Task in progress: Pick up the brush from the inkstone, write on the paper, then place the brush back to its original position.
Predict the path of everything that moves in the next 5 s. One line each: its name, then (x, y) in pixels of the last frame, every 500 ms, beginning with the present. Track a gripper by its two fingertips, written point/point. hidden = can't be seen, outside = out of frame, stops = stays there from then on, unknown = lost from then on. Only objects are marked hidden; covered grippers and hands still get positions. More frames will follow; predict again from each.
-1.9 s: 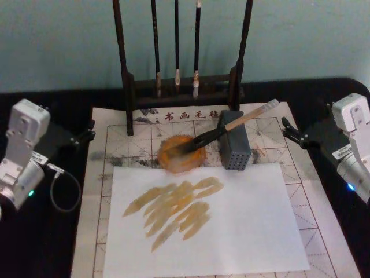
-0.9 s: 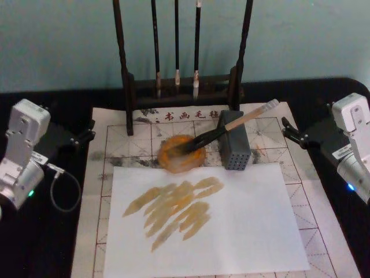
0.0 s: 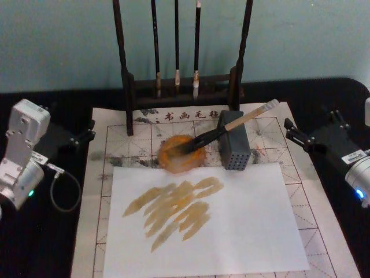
robot's right gripper: (287, 120)/(320, 107) (268, 120)/(295, 116) (266, 112)/(286, 118) (260, 106)/(275, 115) (252, 103)/(265, 113) (248, 101)/(261, 112) (250, 100)/(263, 111) (250, 100)/(263, 112) (250, 100)/(263, 112) (249, 100)/(263, 112) (252, 102)/(260, 109)

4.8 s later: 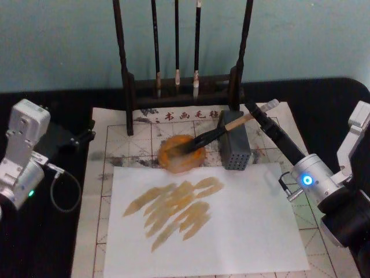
large calligraphy brush with wooden handle: (220, 131) (219, 131) (219, 131) (221, 127) (223, 123) (229, 124) (229, 135) (220, 160) (212, 179) (207, 191) (202, 203)
robot's right gripper: (250, 101)/(261, 110) (254, 104)/(258, 108) (255, 106)/(258, 108) (255, 106)/(258, 108) (259, 99)/(261, 101) (269, 93)/(271, 95) (269, 102)/(271, 102) (251, 124)/(253, 123) (238, 143)/(240, 140) (230, 153)/(232, 150) (226, 159)/(228, 155)

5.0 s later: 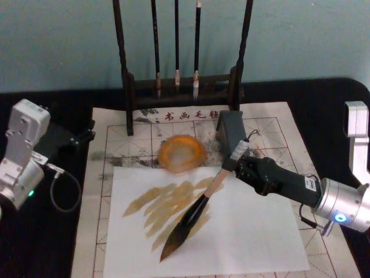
large calligraphy brush with wooden handle: (202, 203) (200, 204) (203, 200) (210, 194) (216, 189) (219, 181) (219, 169) (218, 157) (217, 145) (217, 134) (218, 128)
robot's right gripper: (226, 159)/(228, 155) (224, 161)/(225, 157) (227, 158)/(229, 155) (235, 153)/(236, 151) (241, 149)/(242, 147) (245, 145)/(247, 143) (250, 134)/(252, 132) (250, 128)/(252, 127) (251, 113)/(254, 113) (249, 102)/(252, 103) (251, 98)/(254, 99)

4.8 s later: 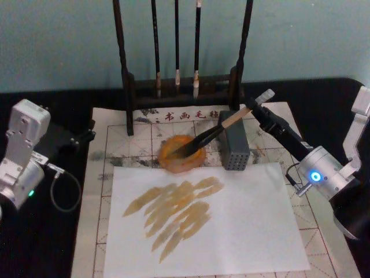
robot's right gripper: (251, 99)/(254, 100) (250, 100)/(252, 101) (249, 103)/(252, 104) (252, 108)/(255, 109) (253, 110)/(256, 111) (253, 109)/(256, 111) (251, 108)/(256, 111) (247, 106)/(259, 113) (246, 105)/(261, 114) (251, 107)/(266, 114) (253, 121)/(274, 122)

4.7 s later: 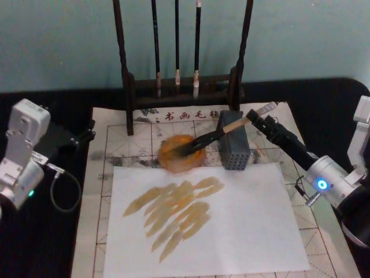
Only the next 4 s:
robot's right gripper: (252, 112)/(269, 117) (257, 124)/(281, 123) (265, 122)/(294, 119) stops

